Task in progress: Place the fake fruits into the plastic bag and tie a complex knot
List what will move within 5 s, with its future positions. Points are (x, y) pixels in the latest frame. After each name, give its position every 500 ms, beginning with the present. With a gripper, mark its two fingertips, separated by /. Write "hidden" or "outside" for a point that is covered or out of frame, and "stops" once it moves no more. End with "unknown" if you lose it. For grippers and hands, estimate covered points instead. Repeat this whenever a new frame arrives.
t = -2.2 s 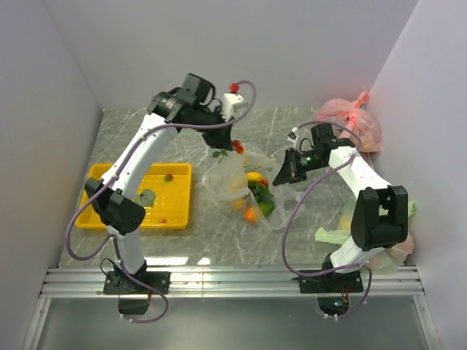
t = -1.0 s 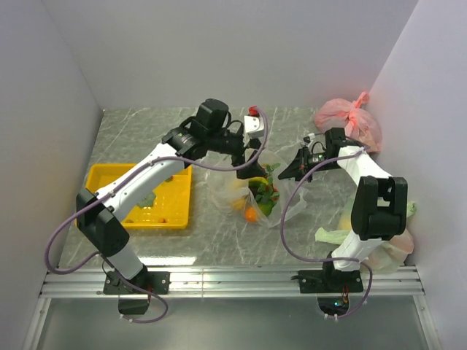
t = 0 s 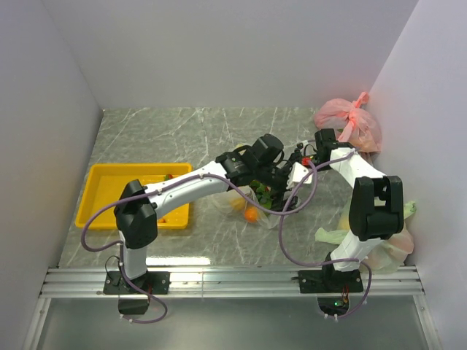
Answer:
clear plastic bag: (250, 188) (249, 188) (244, 183) (236, 176) (236, 178) (239, 178) (242, 180) (245, 179) (250, 170) (249, 180) (252, 182)
red berry sprig with leaves: (266, 191) (264, 190) (260, 183) (255, 175) (260, 181) (266, 188) (269, 191) (271, 192) (278, 188) (274, 192) (272, 191)
yellow banana: (244, 184) (244, 183) (245, 178) (245, 175) (246, 179) (247, 181) (249, 182) (250, 184) (253, 183) (246, 187) (243, 188)
orange fruit: (251, 214) (251, 213) (248, 207) (242, 198) (241, 200) (243, 200) (245, 202) (247, 203) (247, 191) (238, 182) (233, 177)
green fruit: (266, 204) (265, 205) (260, 197) (252, 184) (256, 191) (258, 196) (260, 198) (265, 199) (283, 197) (284, 200) (280, 204)
round yellow fruit: (238, 203) (238, 203) (236, 199) (233, 195) (234, 197) (235, 198) (237, 202) (240, 203) (246, 195) (240, 201) (238, 204)
dark purple fruit: hidden hidden hidden hidden hidden hidden hidden hidden (267, 196) (258, 205) (255, 208)
robot's left gripper: (302, 184)/(298, 211) (296, 196)/(296, 196) (286, 175)/(286, 175) (282, 158)/(282, 158) (283, 160)/(283, 160) (266, 132)/(268, 139) (171, 153)/(185, 159) (180, 177)/(191, 177) (188, 138)/(188, 138) (183, 155)/(183, 155) (187, 145)/(187, 145)
robot's right gripper: (271, 180)/(271, 180) (270, 180)/(271, 182) (295, 150)/(307, 153) (284, 169)/(297, 149) (264, 179)/(271, 153) (260, 167)/(260, 167) (268, 172)/(268, 172) (269, 173)/(269, 173) (277, 156)/(277, 156) (280, 172)/(280, 172) (288, 157)/(297, 159)

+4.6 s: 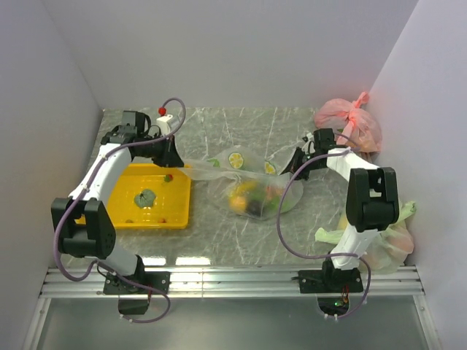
yellow banana: (243, 189) (243, 187) (242, 188) (242, 189) (242, 190) (240, 192) (236, 198) (239, 200) stops
orange fruit: (235, 180) (233, 176) (230, 177) (229, 178) (229, 179) (226, 180) (223, 185) stops
round yellow fruit: (238, 203) (238, 204) (238, 205) (238, 205) (239, 205) (239, 207) (239, 212) (243, 213) stops
robot's left gripper: (182, 164)/(182, 164) (194, 140)/(194, 140) (207, 141)/(207, 141) (215, 146)/(215, 146) (219, 139)/(219, 139) (210, 129)/(210, 129) (184, 146)/(196, 152) (208, 164)/(216, 171) (222, 166)/(222, 166) (220, 165)/(221, 165) (219, 164)/(222, 167)
robot's right gripper: (281, 178)/(281, 178) (293, 145)/(308, 144) (238, 139)/(251, 119) (203, 156)/(210, 133) (201, 158)/(211, 139) (208, 166)/(212, 161) (213, 179)/(213, 179) (215, 184)/(215, 184) (219, 180)/(224, 175) (277, 148)/(291, 135) (287, 166)/(298, 167)

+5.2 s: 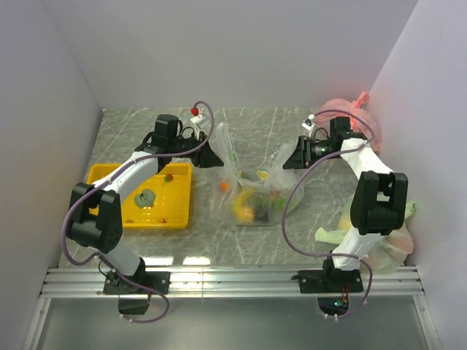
clear plastic bag: (255, 187) (255, 189) (255, 192) (255, 192) (255, 192) (255, 193) (255, 194) stops
robot's left gripper: (222, 162)/(224, 164) (238, 163)/(238, 163) (254, 168)/(254, 168) (263, 167)/(263, 167) (243, 162)/(247, 165) (253, 164)/(254, 167) (268, 162)/(268, 162) (272, 157)/(272, 157) (227, 123)/(235, 127) (245, 140)/(251, 148) (245, 155)/(246, 156)
robot's right gripper: (283, 167)/(286, 167) (266, 168)/(266, 168) (263, 174)/(266, 171) (260, 170)/(265, 165) (263, 169)/(263, 169) (263, 170)/(263, 170) (260, 174)/(262, 172) (257, 173)/(257, 172) (260, 176)/(260, 176) (260, 182)/(260, 182) (260, 183)/(260, 183)

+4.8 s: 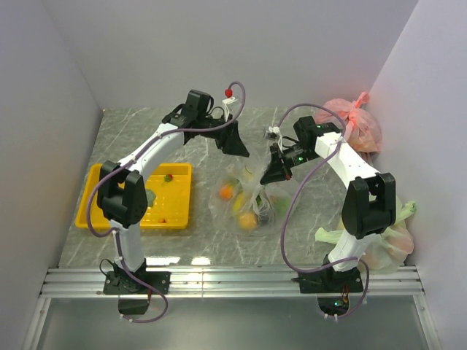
clear plastic bag: (253, 197) (254, 196) (252, 196) (257, 196) (268, 192) (268, 190) (267, 190) (263, 189) (261, 189) (262, 190) (265, 190)
red berry sprig with leaves: (269, 197) (269, 195) (268, 192) (274, 193) (284, 194) (284, 195) (283, 195) (278, 196) (276, 199) stops
yellow banana: (239, 203) (239, 203) (238, 203) (241, 198) (248, 188) (249, 188) (248, 188) (245, 188) stops
orange fruit: (226, 192) (224, 191) (223, 192) (230, 185) (249, 169) (252, 165) (250, 165) (247, 167) (248, 164) (252, 162) (258, 162)
green fruit: (280, 206) (279, 204) (280, 202) (284, 204) (283, 210) (284, 210) (283, 209) (280, 208) (277, 212) (274, 215) (272, 216)
round yellow fruit: (247, 220) (247, 220) (247, 219) (246, 213) (243, 198) (243, 198) (242, 198) (240, 197) (238, 194) stops
dark purple fruit: (263, 216) (263, 216) (263, 215) (262, 212) (258, 206) (258, 206) (257, 206) (254, 204) (249, 204) stops
robot's left gripper: (245, 149)/(250, 155) (244, 156)/(244, 156) (256, 193)/(256, 193) (256, 189)/(256, 189) (252, 179)/(252, 179) (251, 181)/(251, 181) (255, 183)/(255, 183) (257, 186)/(257, 186) (263, 184)/(263, 184) (261, 182)/(261, 182) (262, 188)/(262, 188)
robot's right gripper: (260, 182)/(260, 182) (258, 180)/(258, 180) (255, 177)/(255, 177) (262, 182)/(262, 182) (267, 168)/(271, 168) (273, 187)/(285, 177) (261, 190)/(274, 173) (261, 177)/(261, 177) (256, 176)/(256, 176) (262, 174)/(275, 171) (275, 177)/(284, 177)

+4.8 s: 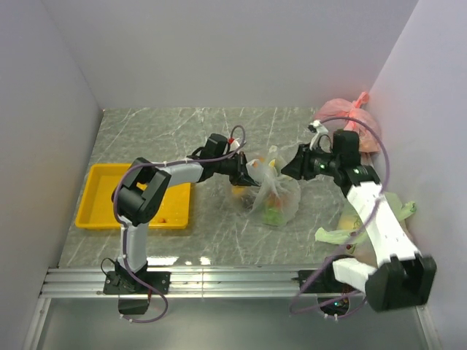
clear plastic bag: (265, 190) (266, 191) (257, 188) (248, 184) stops
red berry sprig with leaves: (274, 201) (276, 203) (265, 199) (253, 196) (249, 195) stops
yellow banana: (243, 187) (244, 185) (239, 180) (233, 175) stops
green fruit: (272, 216) (273, 217) (259, 213) (245, 209) (236, 209) (236, 209) (237, 210) (234, 209) stops
round yellow fruit: (239, 191) (239, 190) (234, 183) (230, 176) stops
dark purple fruit: (248, 201) (250, 203) (240, 195) (230, 188) (227, 185) stops
robot's left gripper: (261, 185)/(261, 185) (271, 193)/(271, 193) (265, 178)/(265, 178) (261, 164)/(261, 164) (263, 165)/(263, 165) (259, 172)/(259, 172) (258, 174)/(258, 174) (261, 173)/(261, 173) (264, 168)/(264, 168) stops
robot's right gripper: (282, 170)/(286, 169) (267, 187)/(279, 188) (244, 172)/(252, 176) (240, 173)/(248, 175) (237, 178)/(246, 179) (265, 177)/(271, 178) (265, 168)/(266, 168) (243, 178)/(254, 180) (239, 173)/(249, 176) (238, 175)/(249, 176) (257, 173)/(266, 174)

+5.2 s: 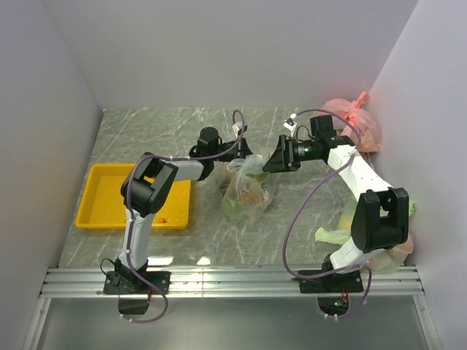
yellow banana: (232, 174) (232, 174) (232, 174) (235, 175) (237, 175) (237, 175) (237, 175) (237, 175) (239, 175) (241, 173) (243, 173)
round yellow fruit: (228, 174) (228, 174) (228, 174) (231, 174) (234, 174) (234, 174) (234, 174) (234, 174) (236, 173) (238, 171) (240, 170)
robot's left gripper: (265, 168)/(265, 168) (266, 168)/(266, 168) (267, 173)/(267, 173) (270, 177)/(270, 177) (271, 175)/(271, 175) (271, 175)/(271, 175) (269, 178)/(269, 177) (269, 177)/(269, 177) (269, 175)/(269, 175) (232, 152)/(235, 151) (237, 168)/(239, 180)
robot's right gripper: (262, 169)/(269, 171) (250, 172)/(256, 173) (240, 171)/(247, 174) (247, 181)/(256, 180) (272, 175)/(277, 176) (271, 174)/(273, 174) stops

